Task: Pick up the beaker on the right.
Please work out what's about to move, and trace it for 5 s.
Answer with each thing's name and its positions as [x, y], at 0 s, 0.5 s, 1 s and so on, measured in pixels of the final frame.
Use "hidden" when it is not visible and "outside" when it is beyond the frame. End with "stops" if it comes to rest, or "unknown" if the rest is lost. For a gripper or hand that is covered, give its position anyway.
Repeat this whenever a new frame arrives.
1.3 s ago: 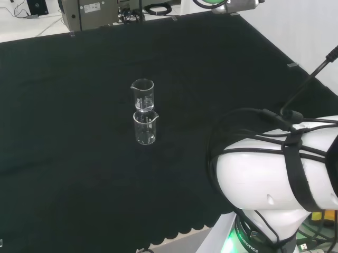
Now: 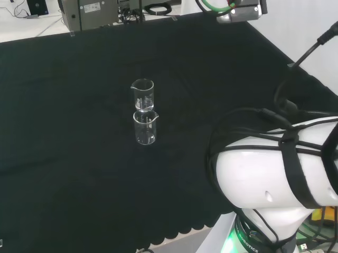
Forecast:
robot's hand: outside [186, 0] [178, 27] [169, 46] [146, 45] [159, 62] [157, 65] [152, 74] [147, 79] [145, 83] [145, 87]

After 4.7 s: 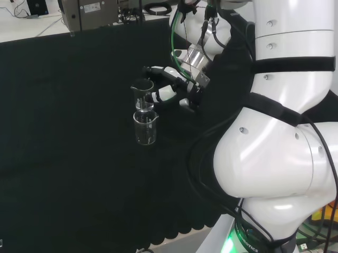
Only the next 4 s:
clear glass beaker: [143, 95] [143, 95] [143, 95] [143, 95] [142, 94] [145, 92] [151, 85] [157, 78] [160, 73]
robot's hand: [146, 86] [144, 88] [142, 89] [140, 90] [136, 91] [136, 92] [138, 87] [146, 74] [156, 68]

